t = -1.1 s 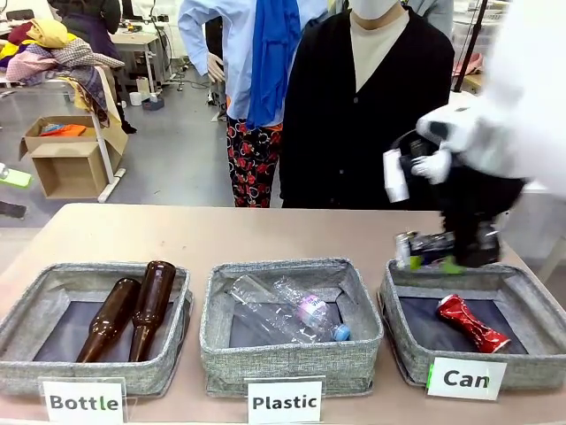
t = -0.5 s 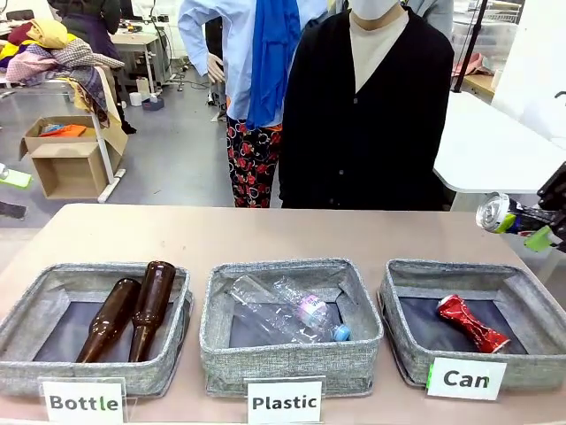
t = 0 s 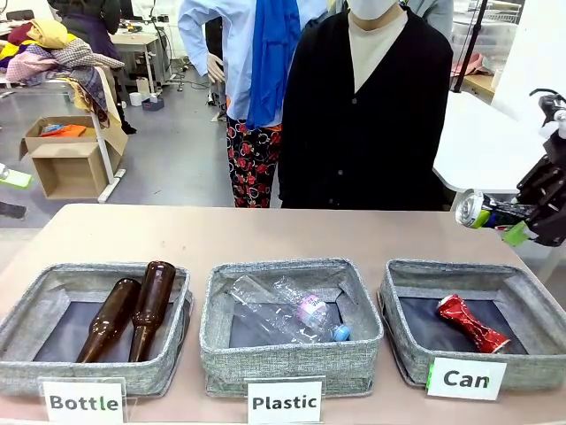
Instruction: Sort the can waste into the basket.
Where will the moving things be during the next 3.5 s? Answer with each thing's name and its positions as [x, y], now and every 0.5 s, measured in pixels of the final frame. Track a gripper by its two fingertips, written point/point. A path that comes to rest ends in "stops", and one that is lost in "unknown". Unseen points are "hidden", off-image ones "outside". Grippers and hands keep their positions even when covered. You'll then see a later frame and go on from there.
crushed black can: [497, 213] [454, 308] [439, 322] stops
crushed red can: [473, 324] [479, 325] [485, 326] stops
robot's right gripper: [506, 209]/[515, 243] [507, 205]/[512, 239] [516, 205]/[514, 236] [525, 238]/[499, 229] [472, 210]/[464, 164] [469, 193]/[470, 144] stops

